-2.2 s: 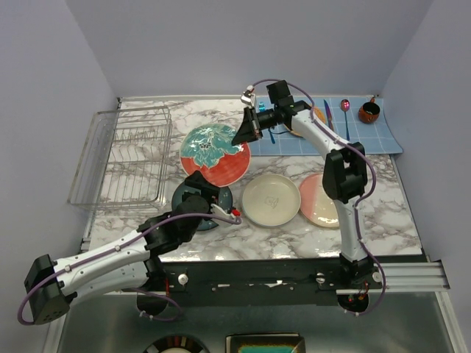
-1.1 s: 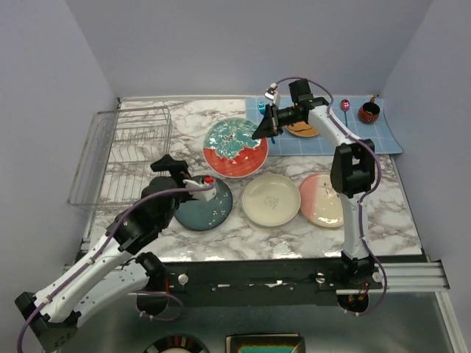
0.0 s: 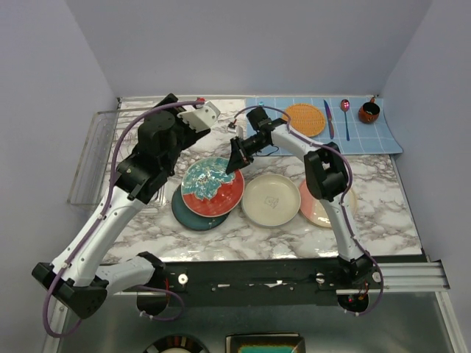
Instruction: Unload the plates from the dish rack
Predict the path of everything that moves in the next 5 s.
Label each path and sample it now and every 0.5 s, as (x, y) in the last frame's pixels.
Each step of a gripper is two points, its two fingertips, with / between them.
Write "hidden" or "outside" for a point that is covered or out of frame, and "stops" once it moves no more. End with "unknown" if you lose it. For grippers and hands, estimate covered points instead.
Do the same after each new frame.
red and teal floral plate: (213, 187) (209, 192) (205, 197) stops
robot's right gripper: (226, 173)/(227, 173) (220, 177)/(220, 178) (216, 184)/(217, 184) (213, 184)/(214, 184) (213, 184)/(215, 184) stops

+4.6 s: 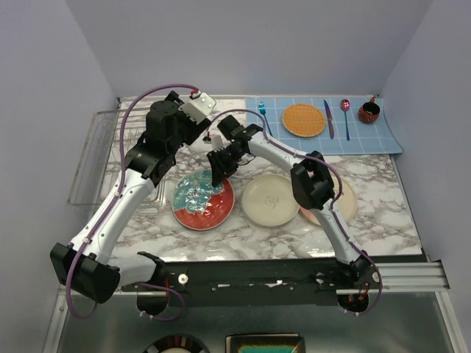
robot's left gripper: (171, 106)/(192, 122) (172, 106)/(192, 122) (173, 108)/(193, 124) (173, 108)/(193, 124) (173, 108)/(192, 124) (174, 108)/(193, 124) (173, 108)/(193, 123) (173, 108)/(192, 123) (173, 108)/(193, 123) (168, 95)/(192, 109) (158, 101)/(187, 110)
robot's right gripper: (214, 185)/(219, 183) (213, 186)/(219, 182) (210, 188)/(218, 182) (211, 188)/(219, 182) (213, 189)/(221, 182) (213, 187)/(221, 180) (217, 185)/(226, 176) (215, 189)/(224, 179) (218, 185)/(227, 175) (224, 161)/(235, 150) (281, 116)/(301, 109)

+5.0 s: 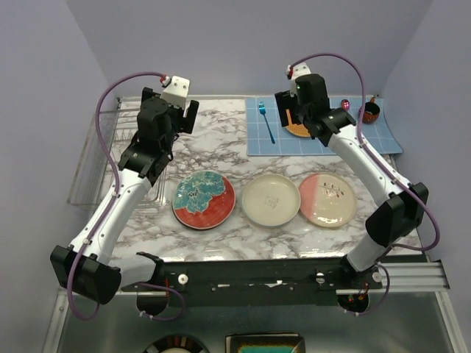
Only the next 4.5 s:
robot's left gripper: (156, 102)/(186, 110) (146, 115)/(174, 116) (150, 117)/(177, 118) (150, 116)/(177, 119) (153, 128)/(179, 132) (151, 128)/(178, 132) (151, 126)/(178, 131) stops
robot's right gripper: (285, 114)/(309, 106) (322, 104)/(351, 101) (312, 141)/(337, 136) (315, 178)/(338, 169) (315, 180)/(339, 171) (312, 189)/(334, 181) (302, 195)/(323, 185) (298, 198)/(318, 186) (303, 176)/(326, 165) (314, 129)/(342, 122)

